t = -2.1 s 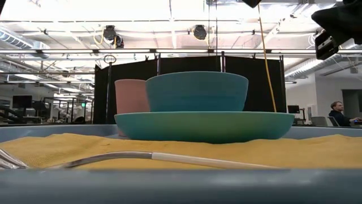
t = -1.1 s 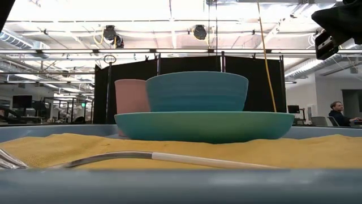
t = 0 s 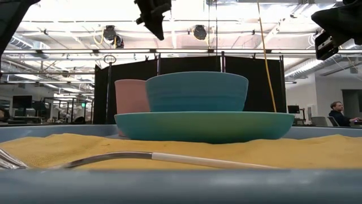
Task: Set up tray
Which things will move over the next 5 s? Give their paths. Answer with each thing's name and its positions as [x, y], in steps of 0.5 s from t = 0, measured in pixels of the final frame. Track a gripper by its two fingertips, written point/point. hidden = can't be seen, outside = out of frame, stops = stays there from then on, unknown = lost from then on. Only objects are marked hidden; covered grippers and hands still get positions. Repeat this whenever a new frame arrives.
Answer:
robot's left gripper: [163, 41]/[163, 40] [163, 76]/[163, 76] [167, 85]/[168, 84] [169, 101]/[172, 99] [171, 114]/[173, 112] [172, 114]/[174, 111] [166, 122]/[168, 119] [165, 127]/[166, 125] [166, 131]/[167, 130] stops

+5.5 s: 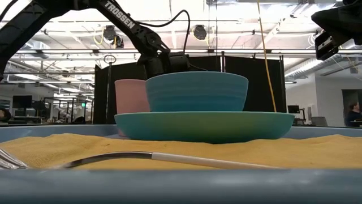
spoon with orange and white handle: hidden hidden hidden hidden hidden hidden hidden hidden hidden [171, 69] [153, 45]
robot's left gripper: [166, 130]/[167, 131] [165, 129]/[167, 130] [167, 126]/[169, 127] [165, 129]/[167, 130] [165, 130]/[166, 131] [167, 138]/[167, 138] [168, 129]/[168, 129] [170, 107]/[170, 107] [170, 86]/[170, 86] [170, 74]/[170, 74] [151, 51]/[151, 51]

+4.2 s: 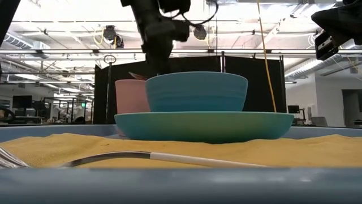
spoon with orange and white handle: [174, 78] [169, 62] [143, 33] [145, 63] [148, 90] [151, 105] [155, 117] [158, 128] [164, 130] [171, 136] [175, 148]
robot's left gripper: [170, 82]/[170, 82] [166, 68]/[166, 67] [141, 42]/[141, 42] [125, 88]/[124, 87] [141, 99]/[140, 99] [145, 108]/[145, 108] [141, 136]/[140, 136] [147, 148]/[147, 147] [158, 142]/[157, 141] [156, 168]/[156, 167] [159, 168]/[158, 167]

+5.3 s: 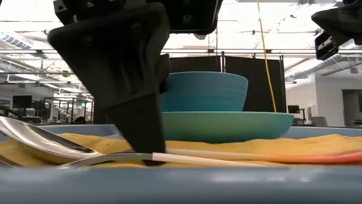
robot's left gripper: [158, 168]/[157, 168] [164, 166]/[164, 166] [165, 161]/[160, 153] [184, 54]/[183, 29] [177, 14]/[178, 6] [166, 50]/[168, 47] [158, 61]/[159, 59] [158, 88]/[159, 88] [164, 90]/[165, 89] [158, 86]/[158, 86] [151, 65]/[151, 65]
robot's right gripper: [322, 19]/[322, 19] [322, 19]/[322, 19] [322, 19]/[322, 19] [322, 19]/[322, 19] [322, 19]/[322, 19] [322, 18]/[322, 18] [322, 18]/[322, 18] [322, 18]/[322, 18] [322, 18]/[322, 18] outside outside

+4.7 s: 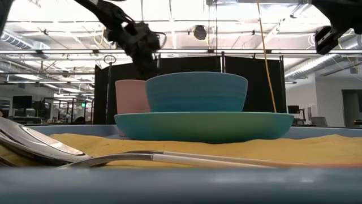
robot's left gripper: [159, 74]/[159, 74] [144, 66]/[144, 65] [142, 66]/[142, 65] [142, 70]/[142, 69] [140, 71]/[140, 71] [138, 74]/[138, 73] [138, 74]/[138, 74] [139, 74]/[138, 73] [139, 73]/[138, 72] [139, 74]/[139, 73] [137, 77]/[137, 77]
robot's right gripper: outside outside [286, 13]/[286, 13] [242, 42]/[242, 42] [219, 70]/[219, 70] [200, 93]/[200, 93] [192, 86]/[192, 86] [195, 83]/[195, 83] [201, 98]/[201, 98] [196, 110]/[195, 110] [197, 120]/[196, 119]

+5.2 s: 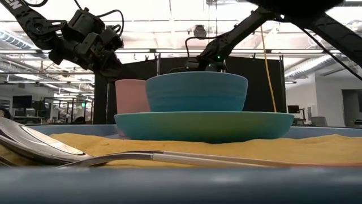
knife with pale yellow handle: hidden hidden hidden hidden hidden hidden hidden hidden hidden [195, 68] [197, 56]
robot's right gripper: [199, 120]/[198, 120] [199, 120]/[197, 118] [196, 121]/[194, 119] [194, 121]/[192, 119] [197, 130]/[195, 128] [196, 129]/[194, 128] [194, 122]/[193, 121] [198, 95]/[198, 95] [214, 86]/[214, 85] [229, 71]/[229, 71] [243, 61]/[241, 62]

